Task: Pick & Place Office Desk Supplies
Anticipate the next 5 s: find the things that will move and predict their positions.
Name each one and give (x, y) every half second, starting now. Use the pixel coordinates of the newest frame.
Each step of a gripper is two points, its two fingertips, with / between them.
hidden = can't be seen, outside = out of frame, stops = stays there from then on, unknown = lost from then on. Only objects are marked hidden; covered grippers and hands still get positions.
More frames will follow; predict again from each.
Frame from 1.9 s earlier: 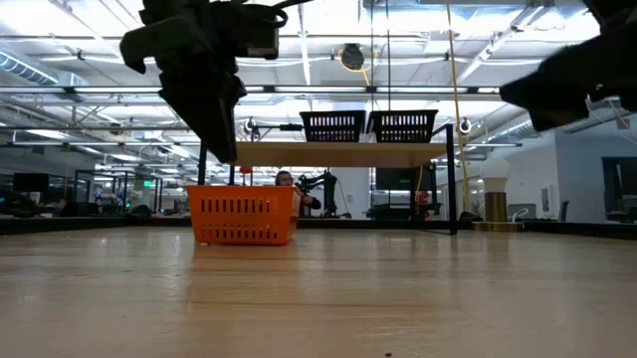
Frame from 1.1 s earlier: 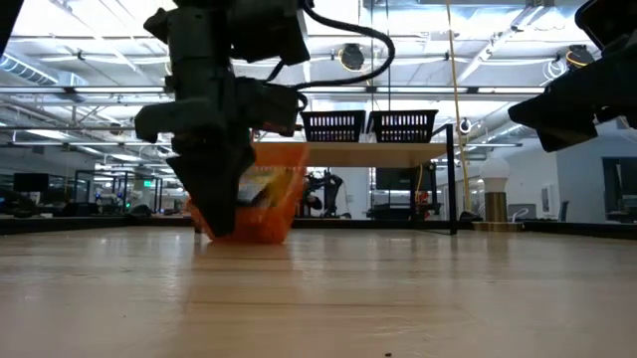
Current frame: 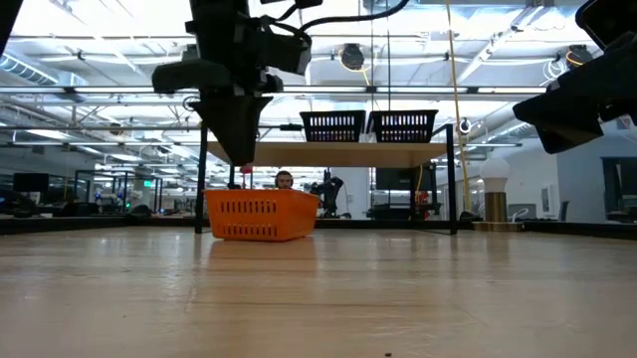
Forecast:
robot's left gripper: (243, 162)/(236, 165) (236, 168)/(230, 170) (231, 167)/(226, 169) (246, 165)/(244, 166) (251, 153)/(252, 148) (261, 136)/(261, 127) (247, 133)/(247, 123) (292, 82)/(298, 60) (320, 76)/(324, 58) (333, 166)/(357, 163) (293, 164)/(292, 167)
robot's right gripper: (549, 87)/(517, 107) (549, 93)/(516, 111) (549, 96)/(517, 113) (548, 96)/(516, 113) (548, 96)/(516, 113) (548, 97)/(516, 114) (548, 97)/(516, 114) (547, 85)/(515, 106) (573, 20)/(534, 55) outside/(543, 30) outside/(546, 33)

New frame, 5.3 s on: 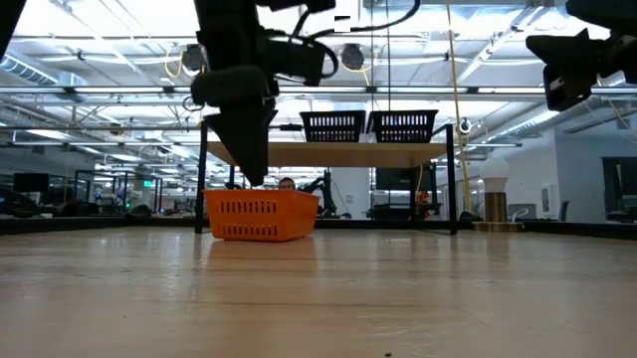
orange plastic basket: (262, 215) (262, 215) (261, 215) (260, 215) (250, 215) (256, 196) (244, 122) (235, 58) (248, 85) (254, 105) (258, 112)
robot's left gripper: (262, 175)/(256, 184) (264, 177)/(262, 186) (264, 188)/(261, 198) (241, 213)/(233, 228) (235, 230)/(232, 240) (240, 229)/(240, 229) (253, 127)/(253, 127) (222, 65)/(222, 65) (237, 96)/(237, 96) (241, 117)/(241, 117) (256, 119)/(256, 119)

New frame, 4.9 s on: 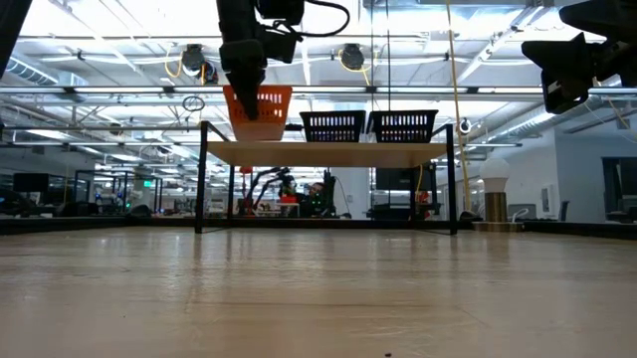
orange plastic basket: (258, 112) (261, 112) (261, 114) (259, 116) (258, 117) (257, 118) (255, 123) stops
robot's left gripper: (253, 119)/(253, 119) (258, 119)/(258, 119) (258, 123)/(258, 123) (259, 124)/(259, 123) (254, 124)/(254, 124) (253, 124)/(253, 124) (249, 128)/(249, 127) (252, 128)/(254, 126) (248, 127)/(251, 124) (246, 84)/(250, 75) outside

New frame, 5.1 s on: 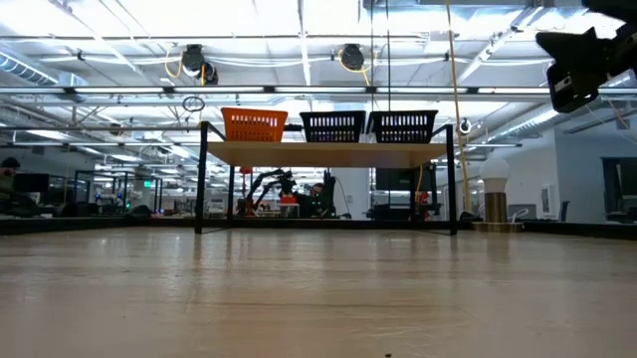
robot's left gripper: outside (157, 146)/(141, 137) (118, 177)/(101, 158) (115, 171)/(95, 150) (121, 155)/(103, 131) (140, 109)/(112, 91) (152, 104)/(124, 88) (132, 92)/(93, 74) (158, 131)/(130, 119) (165, 133)/(140, 119) (153, 106)/(126, 88)
robot's right gripper: (574, 6)/(538, 37) outside/(555, 19) outside/(554, 24) (587, 49)/(555, 74) (580, 76)/(559, 91) (568, 87)/(553, 97) (551, 91)/(541, 97) (530, 103)/(525, 106) (511, 118)/(511, 118) stops

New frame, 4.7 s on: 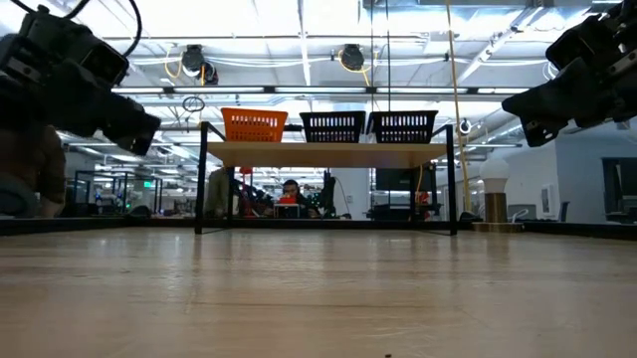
robot's left gripper: (158, 124)/(132, 108) (151, 95)/(125, 77) (145, 108)/(123, 90) (129, 96)/(99, 79) (126, 98)/(95, 80) (135, 103)/(109, 87) (143, 103)/(120, 88) stops
robot's right gripper: (508, 120)/(508, 120) (508, 119)/(508, 119) (508, 118)/(508, 119) (508, 118)/(508, 119) (505, 108)/(505, 109) (503, 108)/(503, 109) stops

